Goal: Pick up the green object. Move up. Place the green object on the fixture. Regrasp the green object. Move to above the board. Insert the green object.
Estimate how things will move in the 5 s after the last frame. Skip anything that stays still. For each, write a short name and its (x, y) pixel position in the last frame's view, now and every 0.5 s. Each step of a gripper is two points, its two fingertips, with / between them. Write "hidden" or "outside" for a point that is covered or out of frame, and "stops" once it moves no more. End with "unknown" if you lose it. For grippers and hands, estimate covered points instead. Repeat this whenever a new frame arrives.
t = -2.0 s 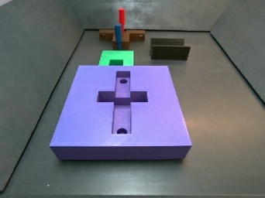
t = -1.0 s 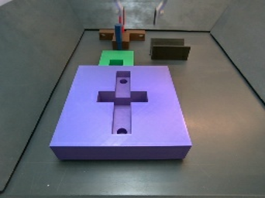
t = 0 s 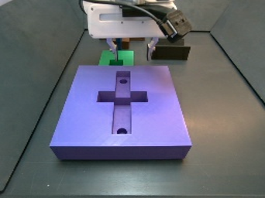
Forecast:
green U-shaped block: (116, 62) (116, 62) (116, 62) (116, 62) (117, 62) (117, 61) (120, 57) (120, 50) (125, 38) (141, 27) (158, 16)
gripper: (147, 59)/(117, 60) (145, 65)/(116, 65) (142, 70)/(115, 70) (142, 71)/(114, 71) (134, 71)/(122, 71) (135, 71)/(123, 71) (135, 71)/(123, 71) (139, 57)/(126, 57) (138, 54)/(125, 54) (157, 39)/(142, 40) (181, 16)/(165, 16)

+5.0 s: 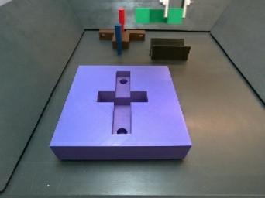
green U-shaped block: (158, 16) (170, 17) (168, 28) (172, 32) (173, 37) (173, 42) (171, 43) stops
gripper: (181, 16)/(165, 16) (193, 11)/(178, 13) (189, 24)/(176, 24) (191, 30)/(179, 30) (198, 25)/(186, 26) (193, 36)/(181, 37) (189, 38)/(177, 38) (191, 40)/(179, 40) (205, 32)/(177, 33) (212, 24)/(182, 28) (213, 21)/(183, 24)

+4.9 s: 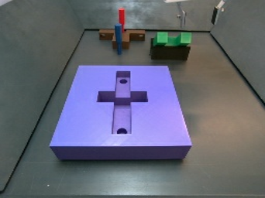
gripper: (213, 22)/(183, 25) (212, 21)/(181, 20) (210, 22)/(180, 20) (204, 26)/(175, 26) (200, 32)/(173, 33) (195, 36)/(169, 38) (195, 36)/(170, 39) (195, 38)/(170, 41) (188, 40)/(176, 41) (188, 38)/(177, 39) (187, 37)/(176, 38)

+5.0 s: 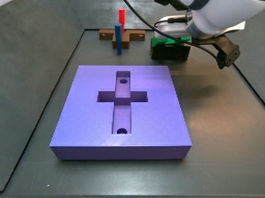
green U-shaped block: (171, 39) (178, 22) hidden hidden hidden hidden hidden (122, 18) (129, 41) (129, 59) (124, 72)
gripper: (187, 37)/(176, 38) (192, 27)/(180, 28) outside outside outside outside outside (161, 6)/(136, 5) (164, 38)/(140, 39) (160, 52)/(139, 52) (152, 71)/(132, 71)

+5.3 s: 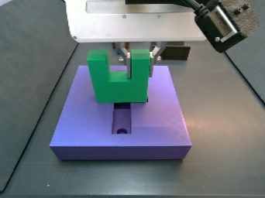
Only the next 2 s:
green U-shaped block: (120, 78) (121, 77) (121, 77) (120, 80) (120, 84)
gripper: (149, 74)/(129, 74) (150, 73)/(130, 73) (150, 72)/(131, 72) (149, 76)/(129, 76) (147, 86)/(129, 86)

